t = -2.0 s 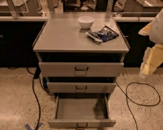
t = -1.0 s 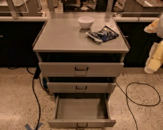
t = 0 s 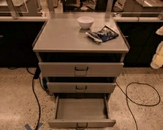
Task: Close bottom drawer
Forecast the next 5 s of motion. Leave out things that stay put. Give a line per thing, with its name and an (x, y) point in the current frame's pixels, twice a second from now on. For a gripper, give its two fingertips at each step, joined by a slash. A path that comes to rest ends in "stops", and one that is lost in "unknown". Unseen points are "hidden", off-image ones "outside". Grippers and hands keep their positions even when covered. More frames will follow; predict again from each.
robot gripper: (154, 67)/(157, 32) (157, 65)/(160, 32) (160, 63)/(162, 32) (162, 62)/(162, 33) outside outside outside outside outside (157, 94)/(162, 73) (155, 101)/(162, 81)

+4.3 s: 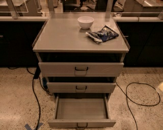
robot gripper: (158, 92)/(162, 70) (156, 99)/(162, 78) (154, 105)/(162, 87) (154, 110)/(162, 95) (157, 114)/(162, 101) (159, 117)/(162, 106) (160, 118)/(162, 108) (160, 118)/(162, 110) (156, 122)/(162, 116) (155, 127)/(162, 121) (154, 129)/(162, 125)

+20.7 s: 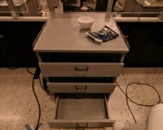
grey drawer with black handle: (82, 112) (82, 112) (82, 112) (82, 112) (82, 112) (82, 112) (82, 112) (82, 109) (82, 106) (82, 103) (82, 100)
robot gripper: outside outside outside outside outside outside (107, 129)/(108, 125) (105, 129)/(107, 121) (103, 129)/(107, 117) (100, 129)/(104, 113) (98, 128)/(102, 109)

